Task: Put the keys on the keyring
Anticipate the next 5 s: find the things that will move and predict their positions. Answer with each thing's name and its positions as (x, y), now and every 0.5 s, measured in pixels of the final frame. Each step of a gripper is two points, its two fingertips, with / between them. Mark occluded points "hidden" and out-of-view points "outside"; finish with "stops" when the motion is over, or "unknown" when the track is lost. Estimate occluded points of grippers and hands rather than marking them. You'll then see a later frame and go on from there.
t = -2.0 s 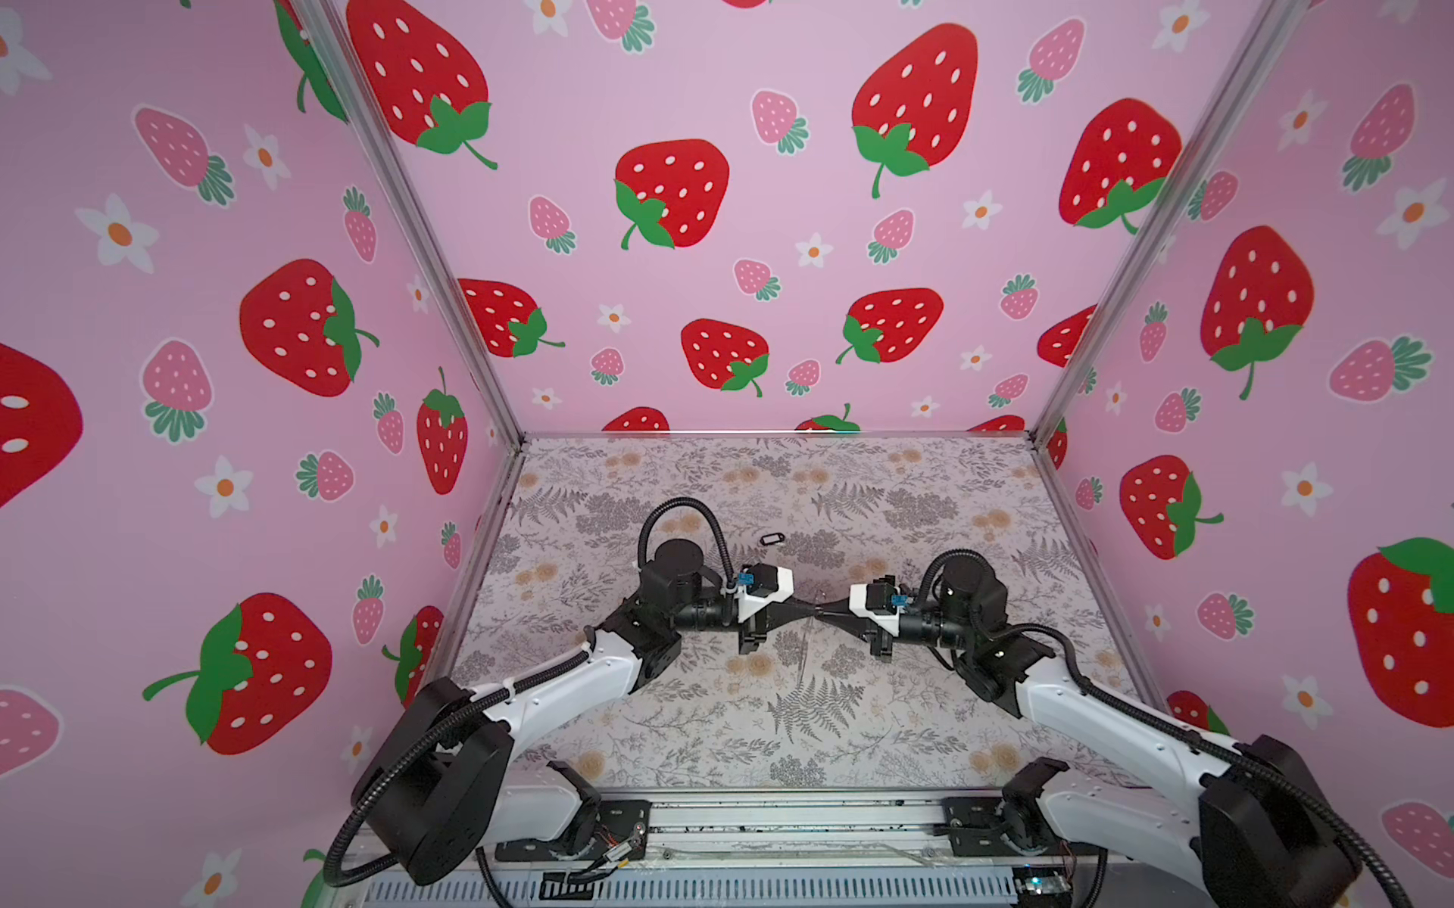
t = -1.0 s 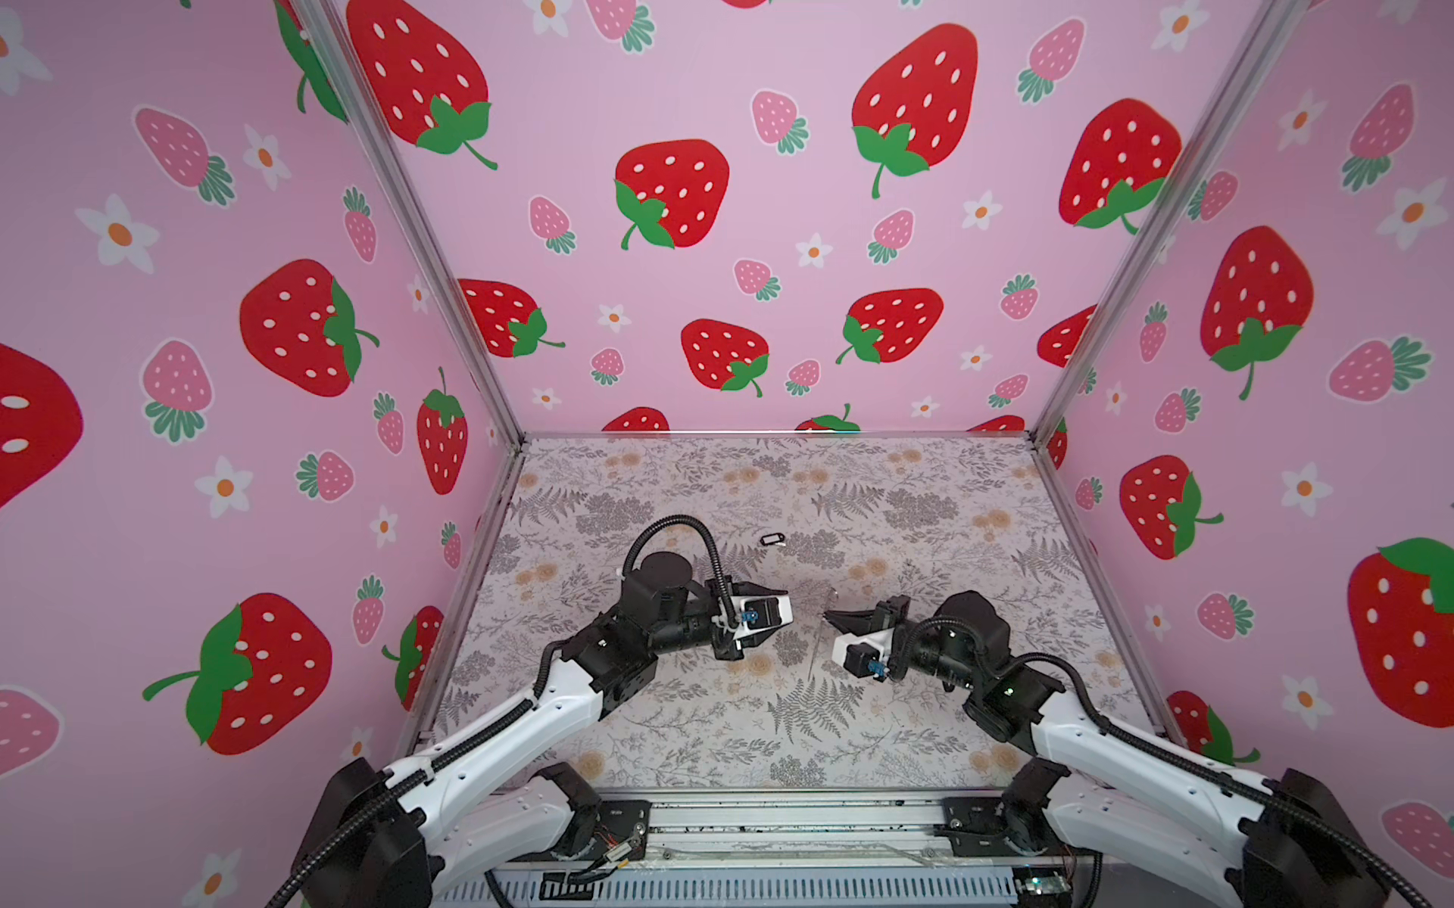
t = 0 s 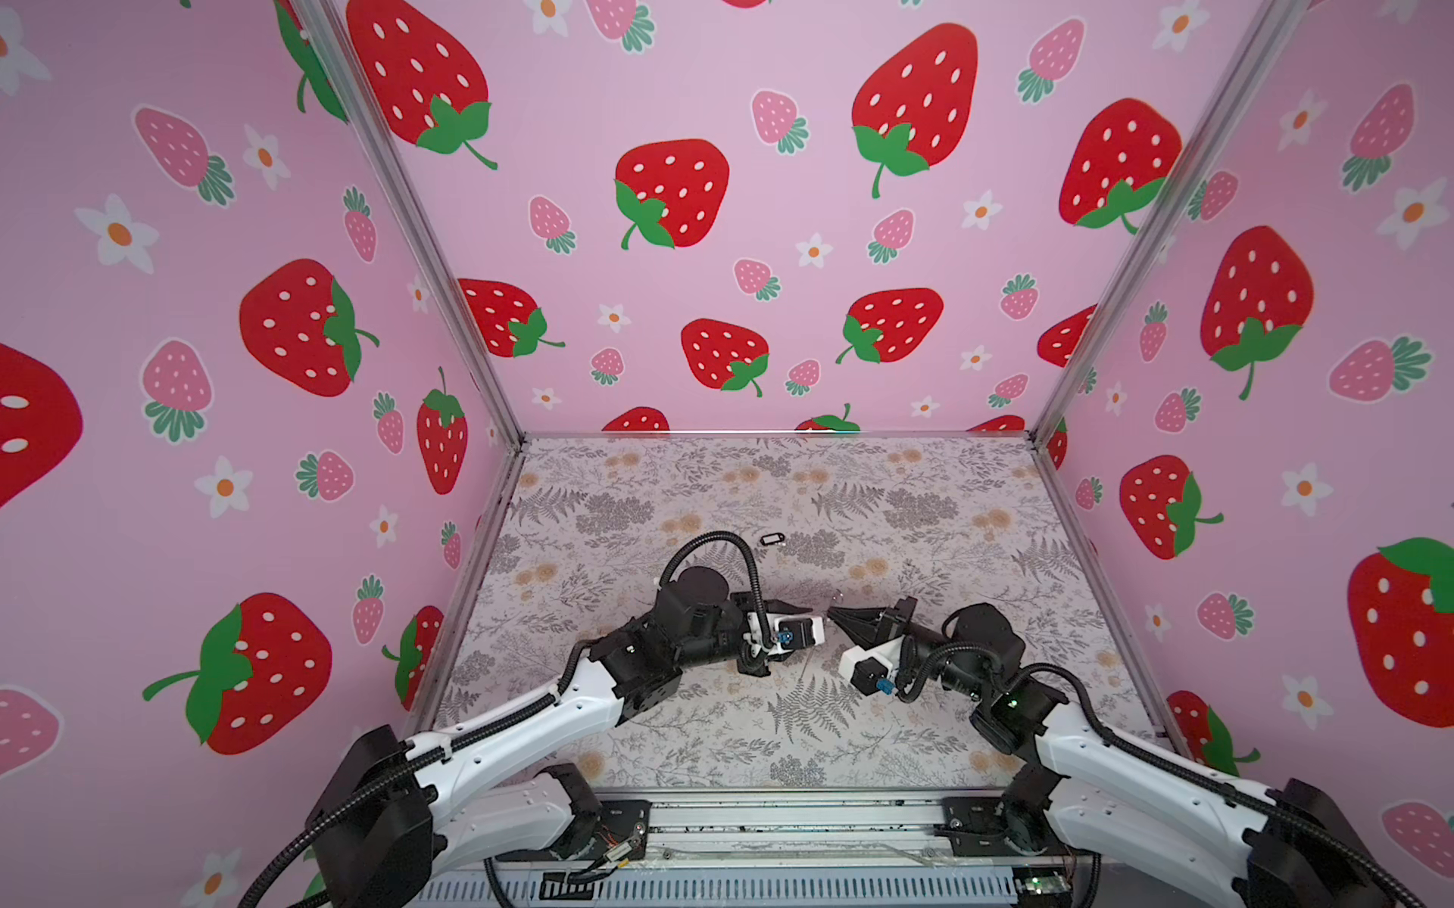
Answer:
robot's left gripper: (809, 610)/(812, 632) (811, 612)/(814, 629) (818, 613)/(819, 622) (818, 611)/(818, 611) (818, 606)/(818, 606) (819, 613)/(819, 613) (820, 614)/(820, 614) (820, 615)/(820, 616) (818, 610)/(820, 624) (721, 556)/(758, 589) (640, 600)/(675, 601)

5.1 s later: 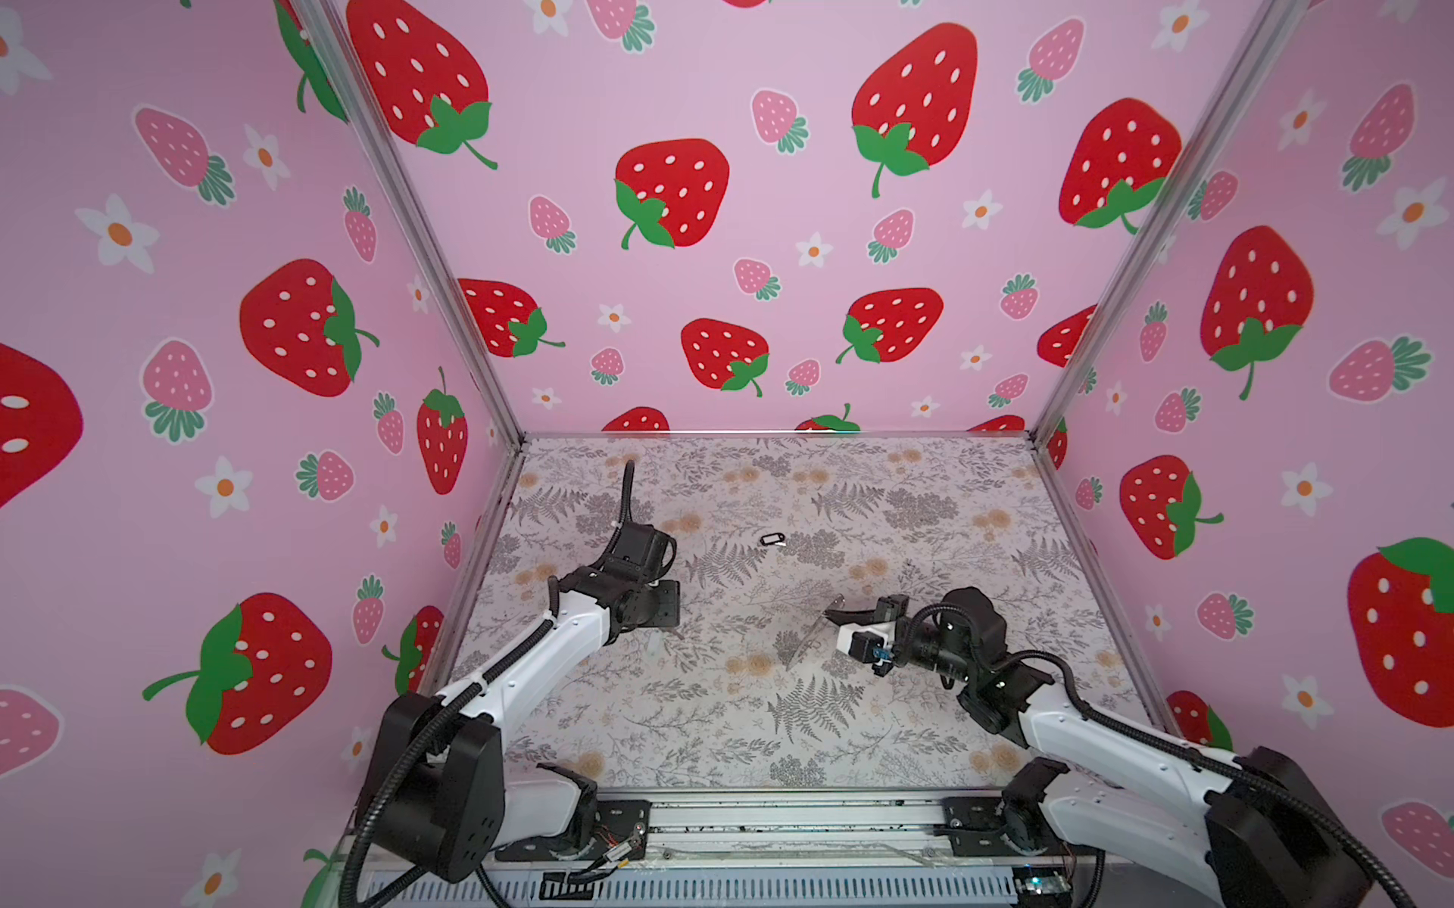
robot's left gripper: (637, 605)/(672, 604) (639, 645)/(682, 636) (675, 638)/(715, 631) (662, 617)/(693, 617) (662, 619)/(684, 624) (664, 618)/(679, 622) (667, 621)/(673, 623) (669, 621)/(669, 621) (711, 588)/(711, 588) (770, 598)/(770, 598) (803, 593)/(803, 593)

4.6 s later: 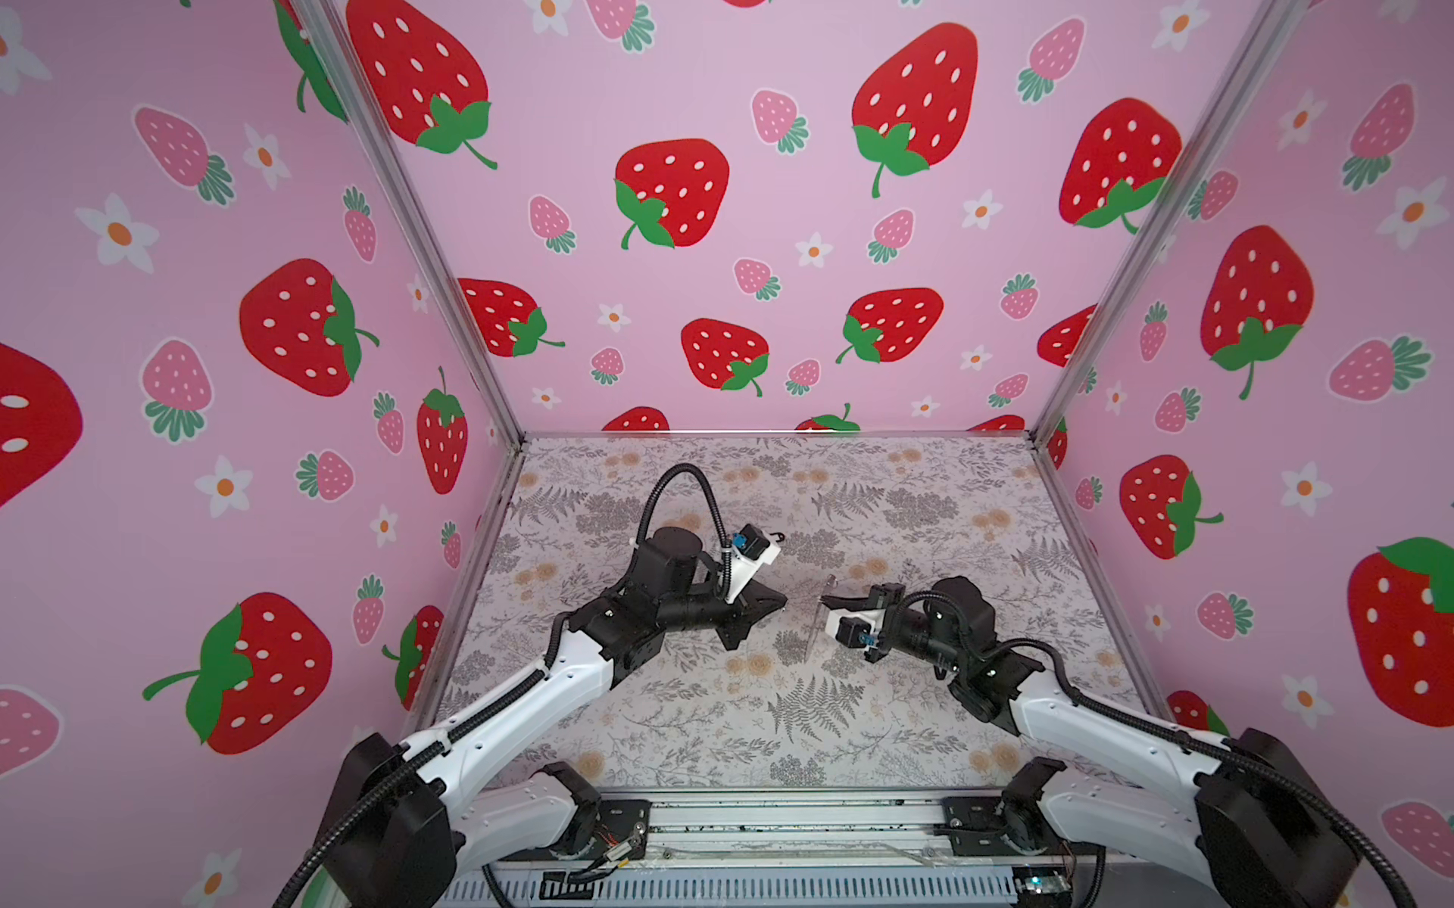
robot's left gripper: (782, 600)/(782, 600) (804, 597)/(805, 597) (804, 604)/(804, 604) (808, 605)/(808, 605) (813, 609)/(813, 609) (814, 607)/(814, 607) (817, 605)/(817, 605) (811, 611)/(811, 612) stops

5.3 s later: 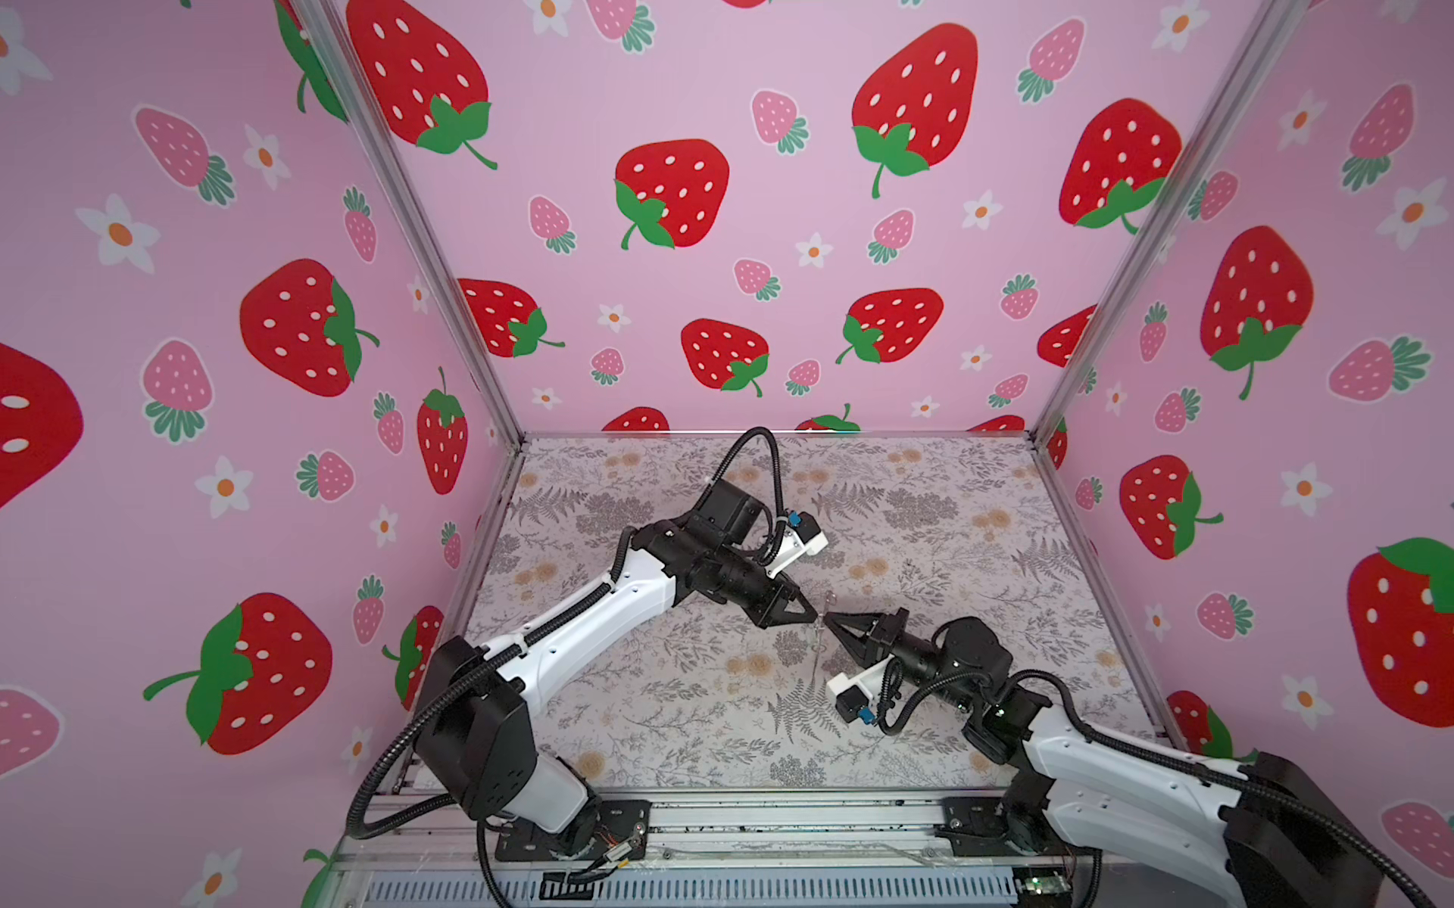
large metal keyring: (818, 638) (816, 640) (817, 640) (811, 644) (809, 623) (811, 609) (815, 601) (819, 594) (820, 587) stops
robot's left gripper: (814, 618)/(814, 618) (815, 616)/(815, 616) (813, 616)/(813, 616) (808, 614)/(810, 616) (779, 577)/(795, 603) (783, 581)/(795, 608) (799, 577)/(809, 604) (797, 561)/(814, 586) (805, 558)/(816, 571) (807, 559)/(812, 565) (811, 553)/(824, 566)
robot's right gripper: (825, 618)/(825, 617) (824, 619)/(824, 619) (825, 620)/(825, 620) (824, 622)/(824, 621) (820, 607)/(820, 607) (820, 583)/(820, 582) (816, 582)/(816, 582) (821, 560)/(821, 560) (827, 554)/(827, 554) (831, 545)/(831, 545) (832, 541)/(832, 541)

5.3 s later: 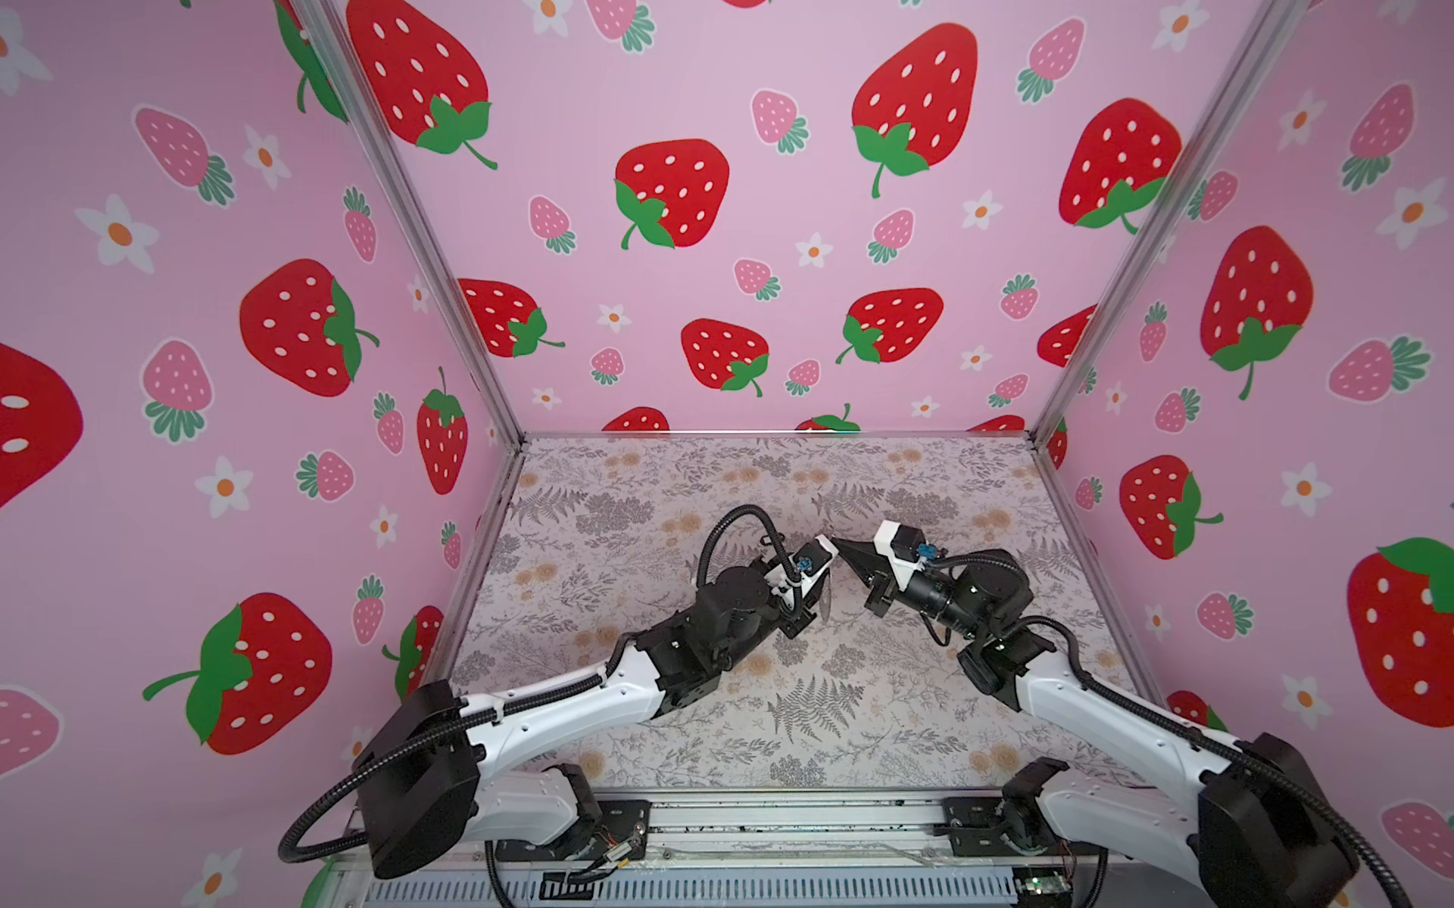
large metal keyring: (825, 581) (825, 579) (827, 571) (823, 568) (808, 583) (807, 603) (806, 610) (802, 597) stops
robot's left gripper: (812, 552)/(826, 567) (808, 542)/(817, 549) (817, 543)/(818, 544) (821, 546)/(835, 561) (774, 532)/(787, 549) (810, 556)/(814, 569) (813, 568)/(815, 572) (811, 554)/(811, 554) stops
robot's right gripper: (832, 540)/(832, 540) (833, 539)/(833, 538) (839, 528)/(839, 527) (842, 529)/(842, 529) (828, 548)/(828, 548) (820, 568)/(820, 568) (820, 575)/(820, 575) (824, 563)/(831, 545) (823, 549)/(830, 535) (816, 553)/(821, 542) (815, 549)/(817, 544)

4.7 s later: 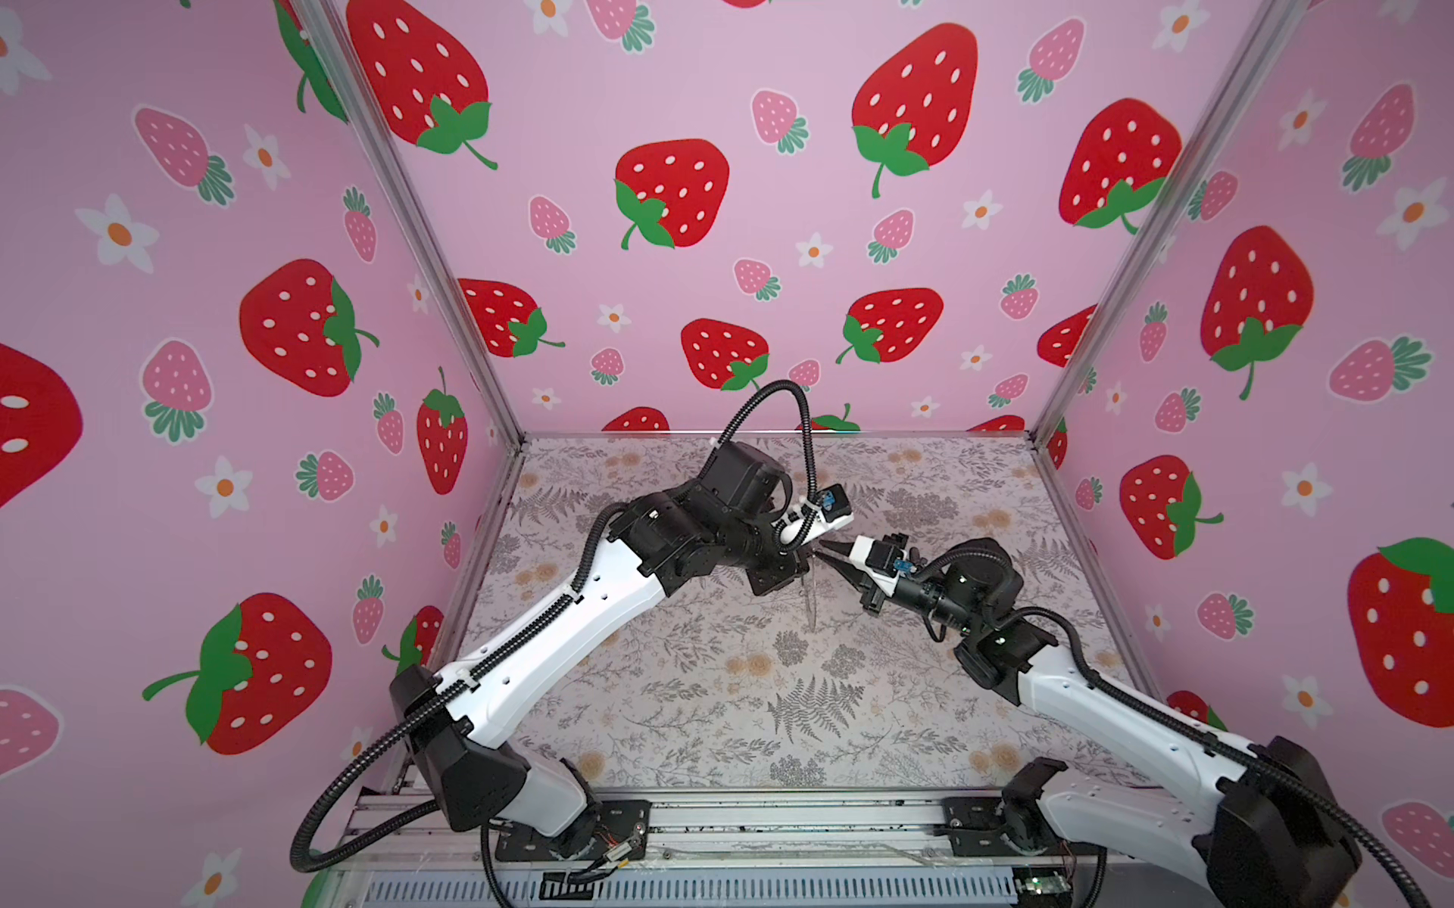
robot's left gripper: (810, 553)/(810, 553) (809, 555)/(809, 555) (808, 552)/(811, 562) (785, 532)/(796, 555) (803, 557)/(815, 581) (813, 546)/(818, 552) (820, 543)/(821, 544) (781, 513)/(800, 536) (807, 538)/(816, 560) (814, 547)/(818, 559) (814, 551)/(815, 552)
robot's right gripper: (816, 551)/(821, 542) (815, 550)/(816, 547) (814, 556)/(814, 555) (821, 548)/(821, 548) (822, 545)/(822, 544) (825, 538)/(825, 537) (832, 519)/(833, 518) (833, 525)/(834, 525) (828, 542)/(828, 541) stops

